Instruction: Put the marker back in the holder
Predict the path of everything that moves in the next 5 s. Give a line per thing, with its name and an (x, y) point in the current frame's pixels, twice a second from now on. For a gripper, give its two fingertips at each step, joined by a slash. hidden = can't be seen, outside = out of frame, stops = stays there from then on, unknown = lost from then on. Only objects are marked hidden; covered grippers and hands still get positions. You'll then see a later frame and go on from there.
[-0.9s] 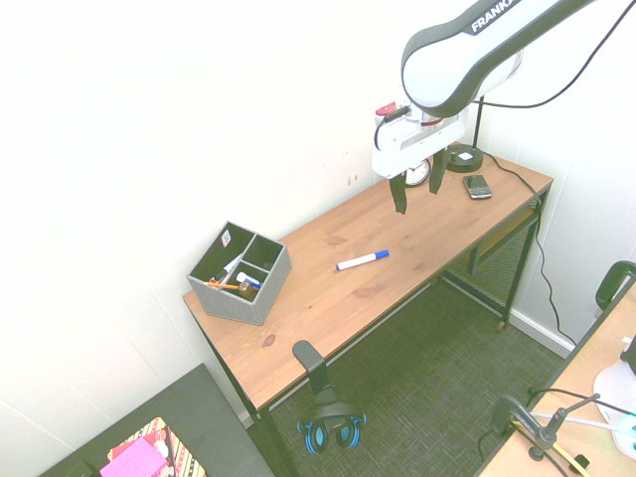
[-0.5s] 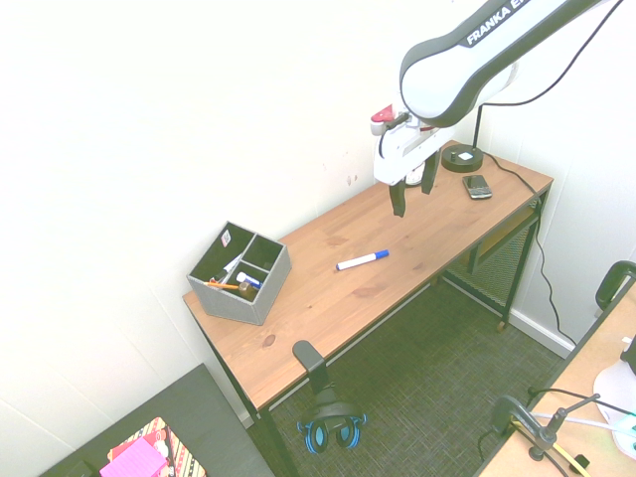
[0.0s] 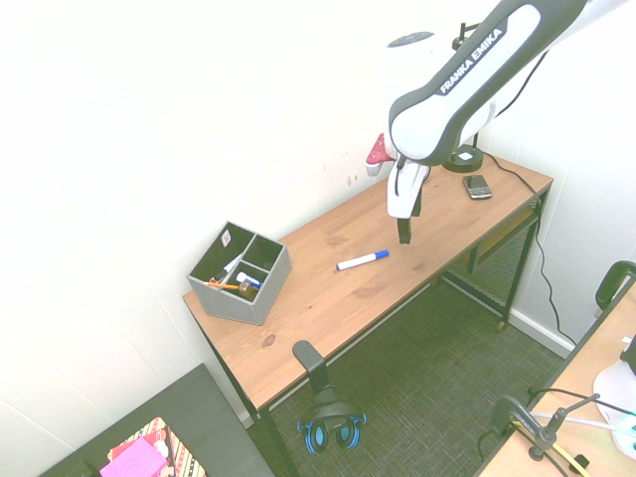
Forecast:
white marker with blue cap: (363, 260) (363, 260) (363, 260) (363, 260) (363, 261) (363, 261) (360, 250) (344, 234) (312, 228) (287, 242) (275, 249)
black two-finger robot gripper: (405, 242)/(415, 216) (411, 256)/(403, 228) (402, 262)/(393, 237) (391, 268)/(384, 245) (383, 270)/(377, 252) (383, 262)/(380, 254) (381, 253)/(382, 247) (362, 237)/(367, 234) (323, 231)/(331, 228) (290, 246)/(299, 243) (277, 253)/(285, 251)

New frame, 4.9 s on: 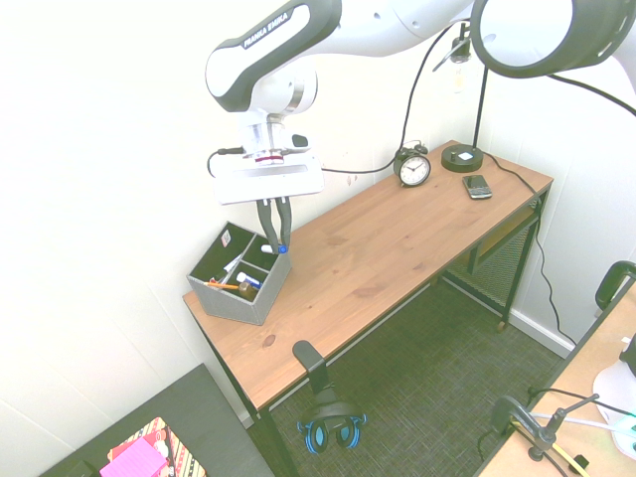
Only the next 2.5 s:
white marker with blue cap: (274, 248) (275, 249) (276, 249) (268, 263) (266, 269) (266, 269)
black two-finger robot gripper: (276, 252)/(285, 250) (277, 253)/(286, 251) (278, 253)/(286, 251) (273, 253)/(288, 250) (268, 246)/(293, 239) (306, 183)/(336, 164)

